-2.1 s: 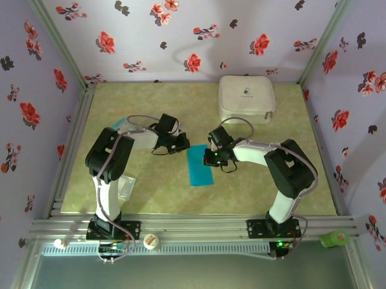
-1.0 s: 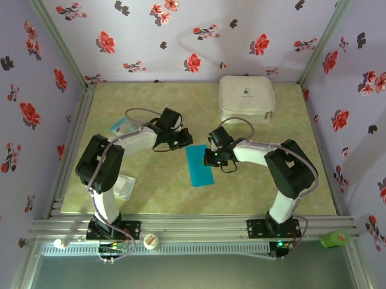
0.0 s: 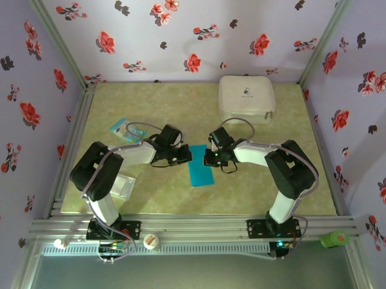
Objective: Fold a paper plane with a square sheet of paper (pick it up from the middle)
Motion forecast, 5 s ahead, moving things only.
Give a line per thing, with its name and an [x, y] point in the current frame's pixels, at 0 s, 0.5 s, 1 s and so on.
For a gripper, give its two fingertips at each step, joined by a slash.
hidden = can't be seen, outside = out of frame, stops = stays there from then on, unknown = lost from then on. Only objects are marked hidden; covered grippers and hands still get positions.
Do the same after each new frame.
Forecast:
robot's left gripper: [191, 159]/[192, 159] [197, 164]/[197, 164] [194, 169]/[195, 169] [201, 170]/[201, 170] [198, 178]/[199, 178] [196, 185]/[196, 185] [191, 184]/[191, 184] [175, 147]/[185, 146] [194, 147]/[194, 147] [199, 148]/[199, 148] [197, 155]/[198, 155]
robot's right gripper: [207, 163]/[207, 163] [207, 163]/[207, 163] [207, 163]/[207, 163] [208, 163]/[208, 163] [208, 163]/[208, 163] [208, 163]/[208, 163] [208, 163]/[208, 163] [210, 154]/[215, 155] [221, 167]/[228, 170] [218, 174]/[225, 177] [214, 175]/[221, 179]

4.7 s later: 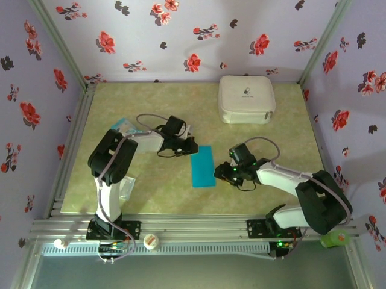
robot's left gripper: [198, 152]/[198, 152] [198, 155]/[198, 155] [200, 151]/[200, 151] [189, 137]/[197, 137] [169, 133]/[185, 132] [183, 155]/[195, 161] [202, 174]/[209, 188] [205, 172]/[210, 187] [205, 175]/[208, 186] [206, 178]/[208, 182] [206, 177]/[206, 177]
robot's right gripper: [216, 175]/[223, 179] [211, 173]/[218, 177] [208, 167]/[213, 171] [208, 162]/[211, 166] stops

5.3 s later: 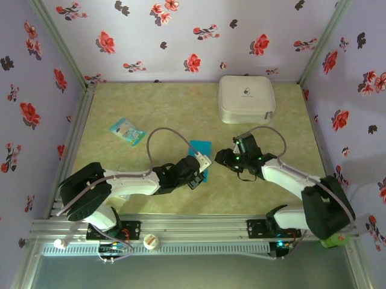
robot's left gripper: [202, 170]/[202, 170] [203, 170]/[203, 170] [208, 170]/[208, 170] [208, 171]/[208, 171] [205, 170]/[205, 170] [202, 169]/[202, 169] [201, 171]/[201, 171] [198, 171]/[198, 171] [195, 169]/[195, 169] [195, 167]/[195, 167] [194, 166]/[194, 166]
robot's right gripper: [217, 159]/[223, 162] [222, 166]/[223, 167] [217, 173]/[217, 173] [213, 174]/[213, 174] [217, 174]/[217, 174] [217, 174]/[217, 174] [212, 174]/[212, 174] stops

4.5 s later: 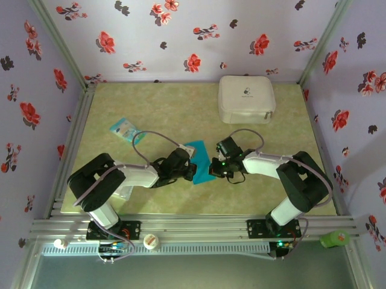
robot's right gripper: [211, 173]/[211, 173] [211, 173]/[211, 173] [211, 173]/[211, 173] [211, 173]/[211, 173] [211, 173]/[211, 173] [211, 173]/[211, 173] [212, 173]/[212, 173] [207, 167]/[207, 167] [200, 163]/[200, 163] stops

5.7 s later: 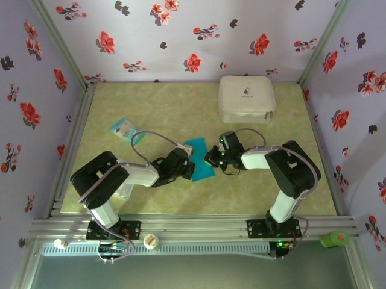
robot's left gripper: [193, 166]/[193, 166] [193, 166]/[193, 166] [193, 166]/[193, 166] [191, 166]/[193, 167] [200, 159]/[200, 159] [205, 170]/[205, 170] [203, 172]/[203, 172] [200, 175]/[200, 175] [199, 176]/[199, 176] [195, 179]/[195, 179] [192, 181]/[193, 181]

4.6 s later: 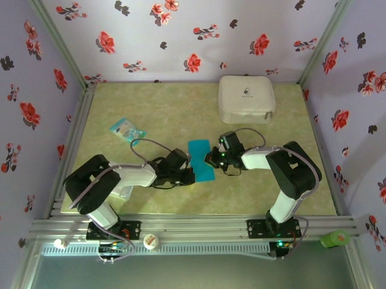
robot's left gripper: [194, 180]/[194, 180] [192, 175]/[192, 175] [196, 166]/[196, 166] [201, 171]/[201, 171] [200, 173]/[200, 173] [199, 173]/[200, 173] [199, 173]/[200, 173] [200, 173]/[200, 173] [199, 174]/[199, 174] [207, 165]/[207, 165] [202, 173]/[203, 173]
robot's right gripper: [206, 161]/[206, 161] [206, 161]/[206, 161] [206, 161]/[206, 161] [206, 161]/[206, 161] [207, 161]/[208, 161] [202, 167]/[203, 167] [210, 159]/[211, 159] [211, 154]/[211, 154] [207, 162]/[207, 162] stops

